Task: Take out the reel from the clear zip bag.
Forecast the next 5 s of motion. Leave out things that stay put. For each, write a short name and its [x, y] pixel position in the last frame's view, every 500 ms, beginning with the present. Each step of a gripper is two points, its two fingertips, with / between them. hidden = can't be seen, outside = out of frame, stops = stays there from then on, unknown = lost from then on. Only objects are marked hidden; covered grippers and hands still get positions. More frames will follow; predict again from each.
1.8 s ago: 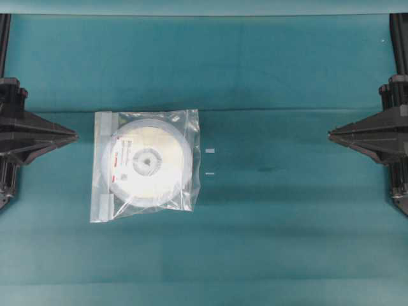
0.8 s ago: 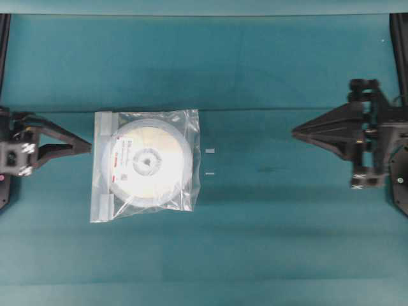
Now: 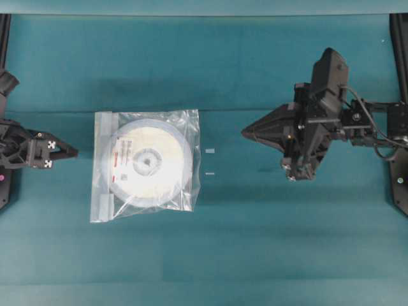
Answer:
robot's left gripper: [92, 156]/[92, 156] [85, 159]/[101, 163] [99, 159]/[114, 162] [116, 157]/[131, 160] [118, 157]/[128, 159] [123, 158]/[123, 158] stops
robot's right gripper: [249, 132]/[250, 129] [248, 130]/[249, 128] [248, 130]/[249, 127] [248, 130]/[249, 127] [248, 130]/[249, 127] [250, 134]/[252, 132] [229, 146]/[244, 126] [205, 155]/[230, 145] [184, 159]/[209, 150] [175, 160]/[200, 151] [172, 160]/[197, 152]

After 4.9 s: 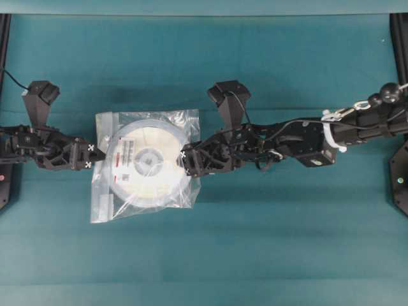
white component reel: [149, 163] [147, 163] [145, 162] [144, 162] [147, 165] [155, 164] [173, 165] [197, 165] [211, 163] [221, 163] [231, 164]
robot's right gripper: [173, 160]/[199, 152] [166, 160]/[191, 152] [161, 160]/[186, 152] [169, 159]/[185, 153] [181, 160]/[188, 157] [188, 157]/[195, 155] [208, 157]/[211, 156] [234, 158]/[237, 157] [249, 156]/[252, 155] [259, 157]/[262, 156] [269, 158]/[272, 157]

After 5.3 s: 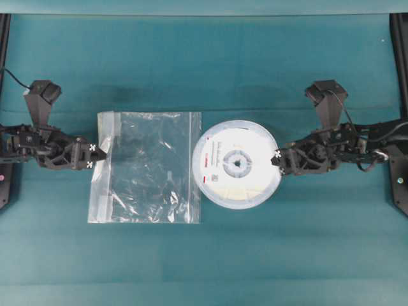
white component reel: [237, 164] [247, 165] [257, 166] stops
robot's left gripper: [125, 158]/[125, 158] [125, 158]/[125, 158] [125, 158]/[125, 158] [126, 158]/[126, 158] [126, 158]/[127, 158] [126, 156]/[127, 157] [118, 153]/[135, 159] [110, 147]/[125, 158] [93, 131]/[100, 154] [86, 124]/[90, 156] [82, 119]/[83, 159]
robot's right gripper: [275, 158]/[278, 157] [285, 159]/[288, 158] [295, 159]/[298, 159] [296, 160]/[299, 159] [288, 167]/[315, 159] [285, 163]/[310, 152] [287, 151]/[307, 132] [298, 152]/[311, 124] [309, 154]/[317, 121] [319, 157]/[323, 115] [328, 159]/[330, 114]

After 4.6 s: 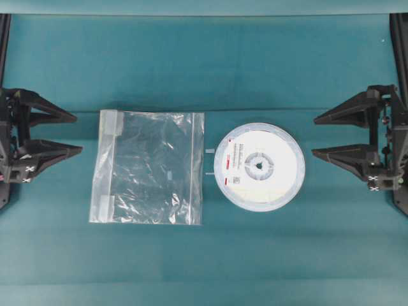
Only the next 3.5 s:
robot's left gripper: [86, 124]/[89, 158] [81, 119]/[82, 159] stops
robot's right gripper: [323, 159]/[325, 115] [328, 159]/[331, 114] [331, 159]/[334, 113] stops

